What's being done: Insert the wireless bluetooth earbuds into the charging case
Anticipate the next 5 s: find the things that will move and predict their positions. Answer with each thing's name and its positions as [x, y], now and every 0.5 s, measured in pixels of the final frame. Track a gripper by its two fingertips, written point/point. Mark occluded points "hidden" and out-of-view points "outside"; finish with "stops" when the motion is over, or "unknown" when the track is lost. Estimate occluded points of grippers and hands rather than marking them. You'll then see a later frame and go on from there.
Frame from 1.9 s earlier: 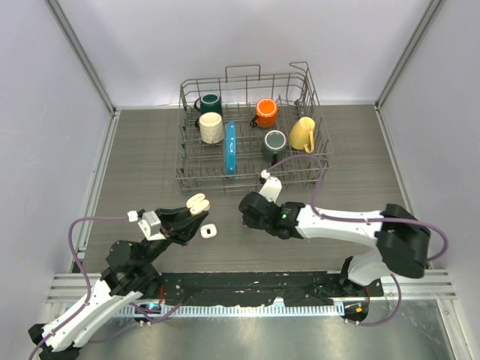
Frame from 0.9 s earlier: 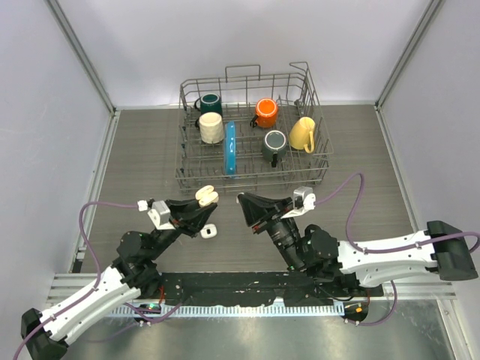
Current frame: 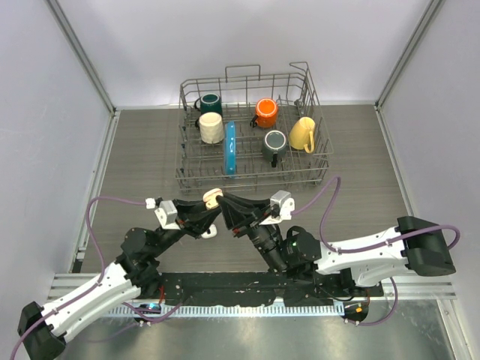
robot's right gripper: [218, 196]/[223, 193] [211, 194]/[216, 191] [209, 197]/[213, 194] [208, 198]/[212, 195] [207, 199]/[212, 196] [207, 198]/[212, 195] [212, 193]/[217, 190] [208, 197]/[213, 194] [210, 199]/[214, 196] stops

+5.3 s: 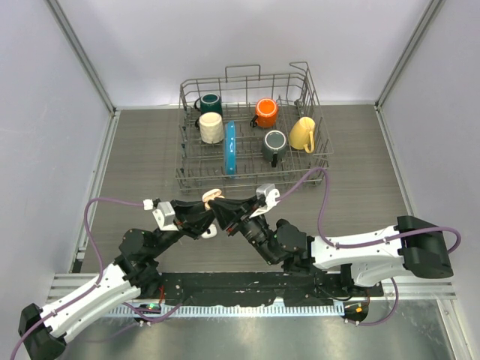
cream charging case: [213, 199] [211, 198] [210, 197] [209, 197] [210, 197] [224, 202] [234, 206] [238, 209] [239, 211] [245, 207] [254, 217]
cream wireless earbud: hidden hidden [213, 198] [213, 198] [214, 199] [228, 204] [238, 210] [242, 213] hidden hidden hidden
robot's left gripper: [218, 200]/[221, 206] [217, 199]/[221, 205] [216, 199]/[220, 204] [213, 198]/[217, 204] [214, 198]/[218, 204] [229, 204]/[232, 210] [238, 210]/[240, 217] [240, 211]/[242, 218] [242, 211]/[243, 218] [245, 206]/[247, 212] [255, 224]/[259, 227]
robot's right gripper: [210, 201]/[214, 198] [207, 202]/[214, 197] [204, 205]/[215, 197] [204, 203]/[217, 193] [242, 165]/[263, 162] [245, 167]/[266, 169] [238, 186]/[258, 187] [237, 194]/[254, 193] [239, 198]/[256, 196] [257, 191]/[277, 194] [297, 182]/[316, 192]

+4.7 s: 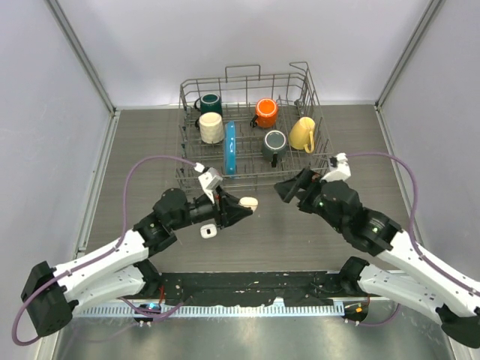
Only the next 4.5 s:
cream charging case: [248, 204] [256, 223] [255, 225] [254, 226] [252, 227] stops
robot's left gripper: [249, 206]/[252, 211] [256, 228]/[261, 230] [256, 230]/[261, 231] [254, 232]/[259, 232] [248, 230]/[257, 231] [241, 228]/[253, 230] [231, 209]/[245, 213] [194, 193]/[221, 196] [162, 174]/[190, 170] [147, 183]/[171, 172]
robot's right gripper: [277, 185]/[297, 193] [297, 182]/[316, 192] [291, 185]/[311, 195] [292, 184]/[312, 195] [292, 186]/[312, 196] [291, 186]/[311, 196] [290, 187]/[310, 197] [294, 187]/[318, 195] [304, 183]/[328, 193] [333, 179]/[355, 195]

